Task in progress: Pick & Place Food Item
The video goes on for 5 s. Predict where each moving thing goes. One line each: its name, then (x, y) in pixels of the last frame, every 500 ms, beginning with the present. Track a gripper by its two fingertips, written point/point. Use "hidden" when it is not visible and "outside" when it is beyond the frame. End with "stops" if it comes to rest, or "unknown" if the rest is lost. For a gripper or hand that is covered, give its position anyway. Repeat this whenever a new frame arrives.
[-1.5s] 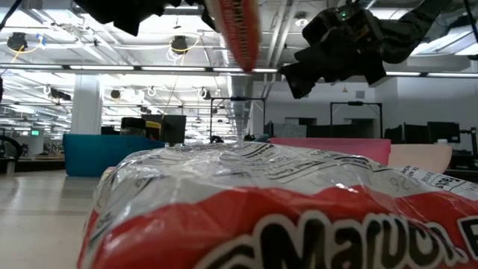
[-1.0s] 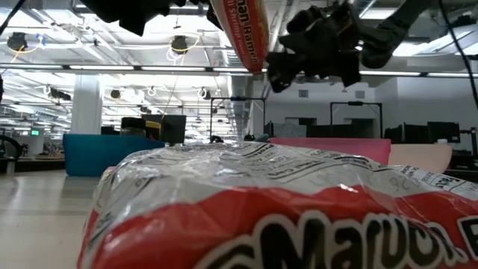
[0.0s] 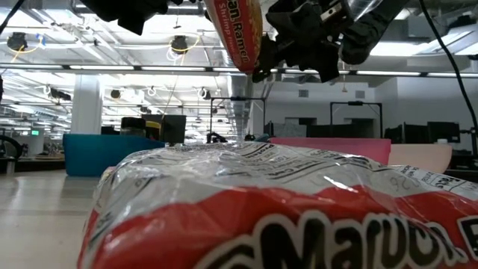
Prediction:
lime chili shrimp ramen packet: (233, 20) (238, 25) (243, 30) (243, 34) (241, 37) (238, 40) (233, 62) (234, 89) (263, 82) (292, 74) (302, 107)
robot's left gripper: outside outside outside outside outside outside (229, 32)/outside (218, 35)/(211, 5) (221, 32)/(217, 10) (234, 28)/(231, 10) (237, 19)/(234, 1)
robot's right gripper: (266, 19)/(247, 35) (270, 12)/(249, 28) (277, 7)/(256, 26) (270, 23)/(260, 32) (265, 28)/(265, 28) (265, 29)/(264, 29) (264, 55)/(264, 55) (266, 76)/(266, 76) (287, 57)/(287, 57) (312, 50)/(312, 50) (316, 88)/(316, 88)

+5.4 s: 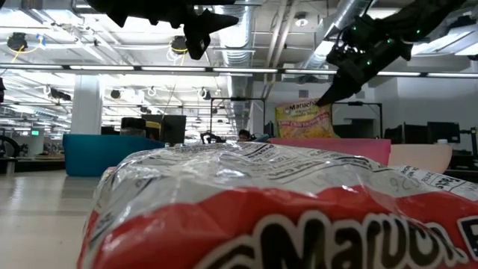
lime chili shrimp ramen packet: (305, 123) (301, 130) (298, 132) (302, 132) (305, 135) (307, 146) stops
robot's left gripper: (237, 19)/(234, 1) (237, 20)/(235, 3) (237, 20)/(235, 3) (237, 20)/(235, 3) (237, 20)/(235, 3) (237, 20)/(235, 3) (235, 8)/outside outside (172, 19)/outside (108, 59)/(109, 31) (87, 119)/(93, 87)
robot's right gripper: (317, 103)/(317, 103) (315, 112)/(315, 112) (313, 115)/(313, 115) (321, 123)/(321, 124) (326, 112)/(324, 117) (324, 107)/(322, 112) (315, 87)/(315, 93) (334, 79)/(333, 88) (347, 91)/(345, 98) (327, 87)/(327, 93) (311, 76)/(312, 81)

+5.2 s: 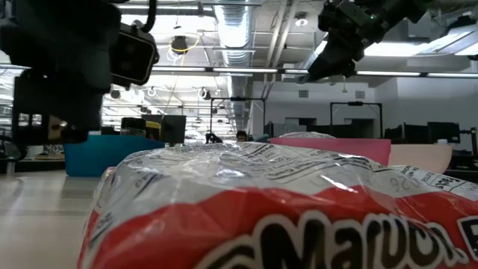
red and white beef ramen packet: (285, 212) (285, 212) (285, 212) (285, 212) (285, 212) (288, 212) (300, 211) (317, 208) (315, 207) (294, 193) (232, 129)
robot's left gripper: (96, 128)/(103, 96) (111, 167)/(120, 134) (107, 183)/(121, 120) (128, 161)/(144, 94) (108, 201)/(127, 123) (129, 208)/(151, 134) (151, 197)/(169, 142) (174, 183)/(181, 166) (191, 173)/(191, 173) (202, 114)/(202, 114) (201, 44)/(201, 44)

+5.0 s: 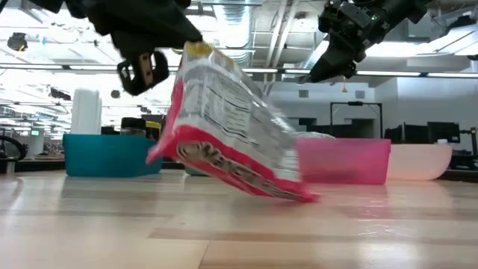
red and white beef ramen packet: (232, 129) (220, 107) (208, 90) (200, 86) (202, 84) (212, 64) (223, 58) (228, 58) (233, 59) (234, 64) (230, 74)
robot's left gripper: (201, 44)/(201, 44) (211, 24)/(211, 24) outside outside outside outside outside outside outside outside outside
robot's right gripper: (311, 75)/(311, 81) (307, 72)/(304, 78) (303, 84)/(295, 92) (302, 77)/(291, 90) (289, 65)/(277, 80) (296, 54)/(267, 82) (300, 45)/(267, 75) (298, 36)/(264, 68) (300, 52)/(276, 76) (299, 61)/(286, 74) (295, 65)/(288, 73)

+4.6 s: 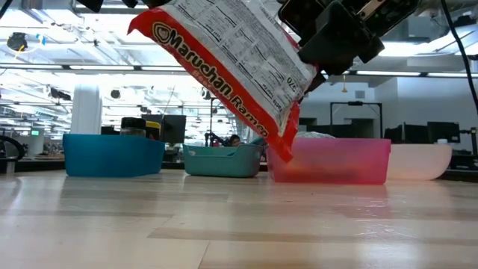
red and white beef ramen packet: (234, 65) (229, 76) (251, 112) (258, 117) (285, 88) (311, 95) (322, 111) (323, 120) (318, 129) (314, 137) (315, 139)
robot's right gripper: (298, 62)/(286, 74) (295, 66)/(289, 72) (289, 71)/(289, 72) (288, 84)/(288, 84) (311, 49)/(311, 49) (326, 67)/(326, 67) (339, 85)/(339, 85) (340, 94)/(340, 94) (334, 117)/(334, 117) (332, 126)/(331, 129) (330, 117)/(328, 126)

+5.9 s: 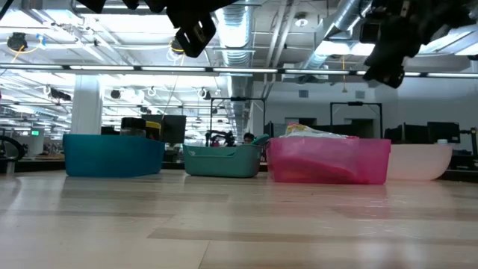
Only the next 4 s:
robot's right gripper: (365, 67)/(363, 80) (387, 71)/(387, 73) (466, 86)/(466, 86) outside outside outside outside outside outside

